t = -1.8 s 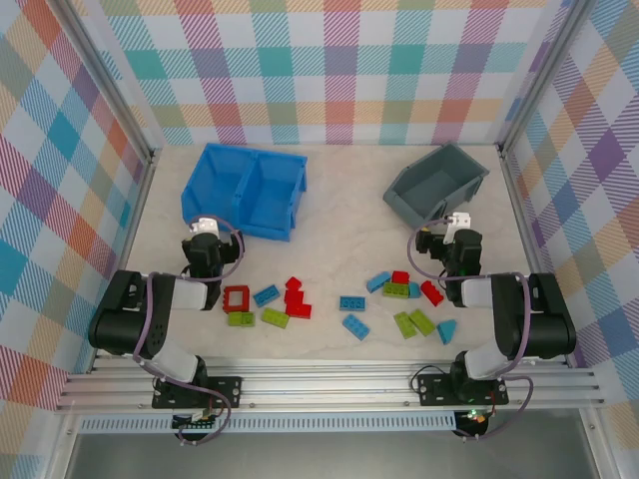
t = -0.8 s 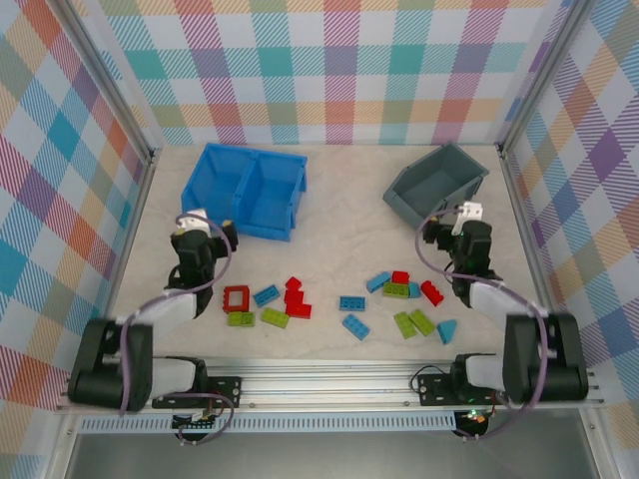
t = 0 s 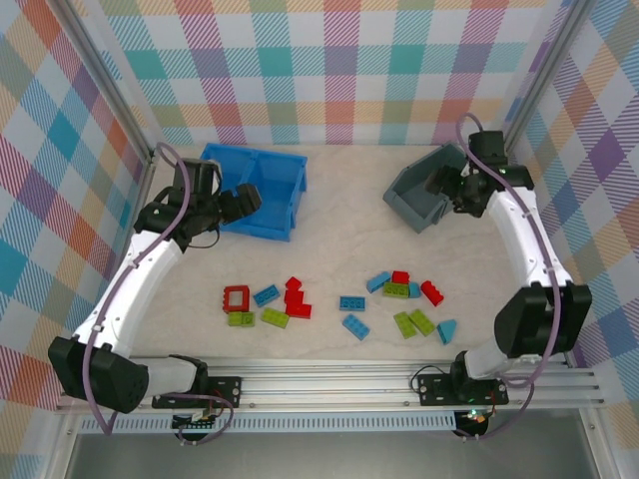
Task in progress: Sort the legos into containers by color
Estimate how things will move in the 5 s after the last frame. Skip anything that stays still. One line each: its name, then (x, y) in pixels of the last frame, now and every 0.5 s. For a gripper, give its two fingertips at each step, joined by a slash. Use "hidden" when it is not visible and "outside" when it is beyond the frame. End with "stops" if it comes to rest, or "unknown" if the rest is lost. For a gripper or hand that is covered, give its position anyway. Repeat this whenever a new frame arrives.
blue two-compartment bin: (245, 192) (245, 192) (245, 192) (245, 192) (253, 191) (265, 192) (280, 195) stops
grey bin: (435, 187) (435, 187) (424, 190) (407, 196) (390, 195) (378, 193) (371, 193) (366, 192) stops
robot's left gripper: (221, 211)/(253, 198) (222, 218)/(250, 206) (219, 205)/(244, 197) (226, 195)/(245, 191) (238, 202)/(246, 201) (267, 206)/(274, 205) (277, 209)/(284, 208) (278, 210)/(286, 209) (277, 210)/(295, 207) (259, 189)/(286, 182) (295, 240)/(323, 241)
robot's right gripper: (434, 187)/(462, 201) (436, 193)/(458, 205) (446, 196)/(453, 199) (431, 199)/(434, 199) (412, 202)/(416, 202) (398, 194)/(401, 194) (392, 191)/(395, 191) (386, 189)/(389, 189) (380, 193)/(395, 194) (399, 170)/(423, 172) (423, 243)/(444, 250)

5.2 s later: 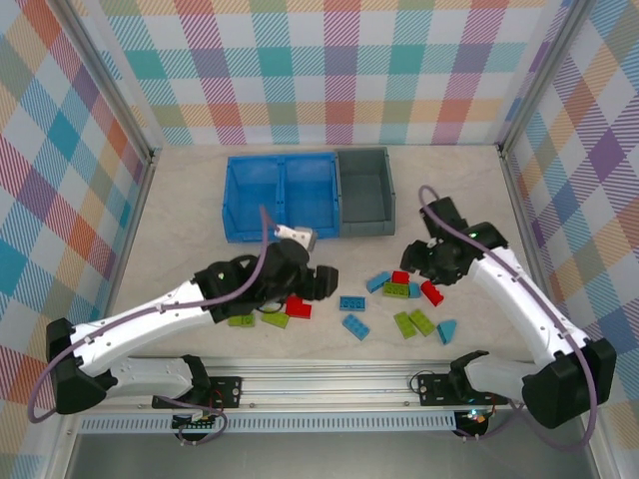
long blue brick: (378, 281) (378, 281) hidden hidden (379, 276) (374, 256) (367, 209) stops
red window frame brick: hidden (236, 298) (236, 298) (236, 298) (236, 298) (236, 298) hidden (236, 298) (236, 298) (236, 298) (240, 283)
robot's left gripper: (304, 268)/(333, 274) (299, 292)/(328, 299) (299, 290)/(328, 297) (302, 290)/(331, 298) (307, 292)/(335, 300) (306, 286)/(336, 293) (305, 238)/(336, 240) (299, 239)/(331, 240) (224, 279)/(248, 270) (215, 297)/(229, 292) (220, 304)/(231, 300)
robot's right gripper: (408, 266)/(429, 273) (364, 285)/(381, 297) (365, 284)/(376, 296) (365, 279)/(378, 292) (374, 272)/(384, 281) (369, 261)/(375, 265) (360, 201)/(366, 203) (357, 201)/(372, 205) (325, 214)/(342, 213) (286, 322)/(298, 314) (282, 321)/(293, 314)

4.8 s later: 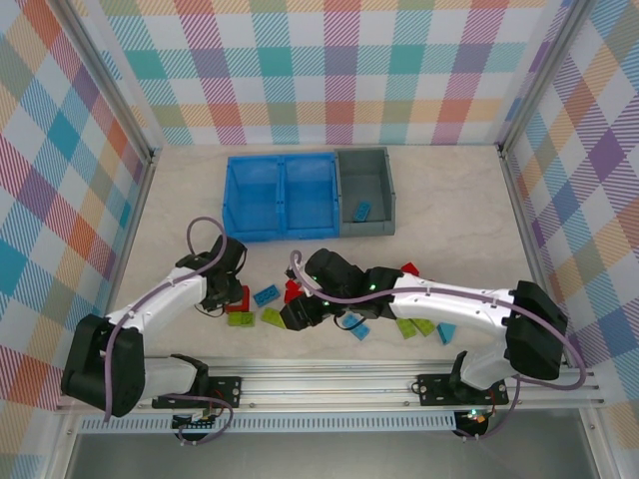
red window frame brick: (237, 298) (244, 259) (252, 219) (256, 197) (256, 202) (256, 207) stops
robot's left gripper: (217, 301)/(230, 296) (223, 302)/(228, 300) (233, 227)/(237, 226) (246, 196)/(250, 196) (246, 204)/(253, 204) (241, 198)/(260, 196) (243, 198)/(270, 193) (248, 270)/(276, 265) (254, 287)/(281, 281) (286, 292)/(313, 290) (305, 295)/(333, 296)
robot's right gripper: (282, 320)/(294, 313) (281, 319)/(292, 313) (275, 270)/(288, 265) (280, 234)/(295, 231) (273, 237)/(288, 233) (301, 235)/(317, 232) (347, 235)/(366, 234) (350, 272)/(376, 270) (374, 304)/(400, 304) (404, 306)/(431, 314) (404, 307)/(433, 332)

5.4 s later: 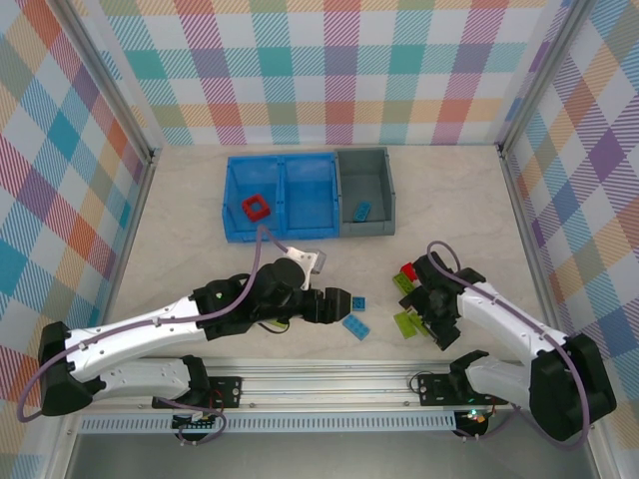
long green brick: (422, 322) (422, 322) (420, 313) hidden hidden hidden (308, 223) (308, 223) hidden hidden (308, 224)
small red brick: hidden hidden hidden hidden (294, 283) (294, 283) (294, 283) (294, 283) (294, 283) (293, 283) (288, 269)
robot's left gripper: (323, 296)/(350, 301) (326, 295)/(353, 301) (325, 293)/(351, 299) (269, 256)/(301, 255) (250, 254)/(284, 249) (249, 253)/(283, 249) (247, 261)/(279, 257) (268, 276)/(295, 274) (284, 275)/(309, 280) (287, 282)/(304, 287) (287, 279)/(298, 282)
robot's right gripper: (409, 311)/(434, 339) (411, 311)/(431, 333) (412, 313)/(429, 330) (345, 256)/(367, 262) (296, 219)/(317, 219) (300, 213)/(320, 213) (294, 211)/(319, 211) (336, 220)/(363, 221) (348, 295)/(370, 289) (343, 294)/(365, 289) (336, 299)/(354, 294)

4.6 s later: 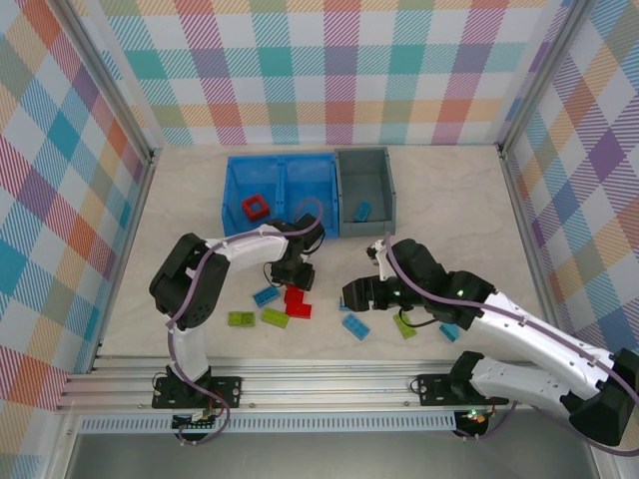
small red brick: (293, 283) (287, 265) (262, 232) (256, 226) hidden hidden (260, 224) (260, 224) (260, 224) hidden hidden
teal sloped brick: (449, 328) (449, 328) (449, 328) (449, 328) (449, 328) (449, 328) (449, 328) (448, 326) (443, 312) (397, 281) (328, 259)
robot's left gripper: (287, 282)/(303, 287) (285, 272)/(295, 274) (252, 221)/(263, 220) (245, 223)/(258, 221) (243, 207)/(265, 203) (329, 268)/(353, 273) (368, 300)/(391, 310) (369, 295)/(393, 307) (362, 291)/(385, 302) (305, 247)/(333, 251) (294, 225)/(322, 222)
robot's right gripper: (343, 295)/(364, 290) (331, 301)/(349, 294) (300, 279)/(320, 270) (294, 270)/(315, 261) (320, 268)/(343, 262) (422, 290)/(450, 309) (436, 304)/(459, 330) (441, 318)/(461, 339) (442, 315)/(453, 329) (402, 256)/(417, 263) (357, 215)/(374, 219)

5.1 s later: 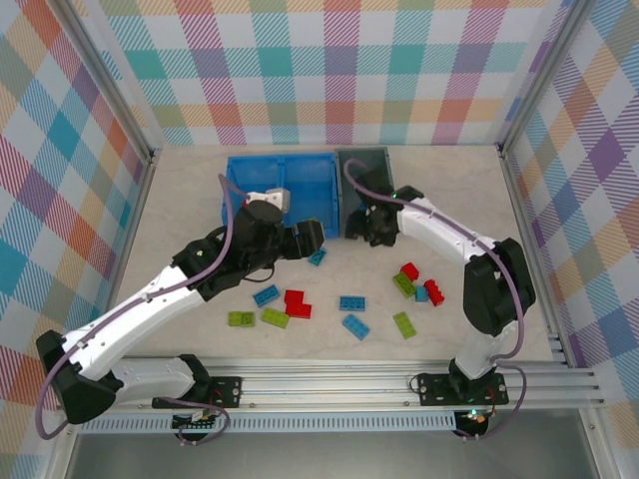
teal sloped brick: (316, 255) (305, 253) (305, 253) hidden hidden hidden (352, 204) stops
robot's left gripper: (290, 232)/(317, 229) (261, 251)/(289, 247) (236, 262)/(264, 259) (235, 265)/(263, 262) (257, 265)/(283, 264) (318, 248)/(346, 251) (339, 248)/(368, 255) (317, 251)/(348, 255) (285, 278)/(316, 276) (285, 291)/(315, 290) (281, 294)/(311, 294)
robot's right gripper: (352, 235)/(375, 238) (310, 263)/(340, 260) (299, 252)/(323, 254) (304, 249)/(313, 251) (318, 254)/(328, 256) (355, 200)/(364, 202) (350, 198)/(361, 202) (354, 186)/(370, 192) (341, 256)/(362, 253) (347, 313)/(369, 307) (344, 312)/(365, 307)

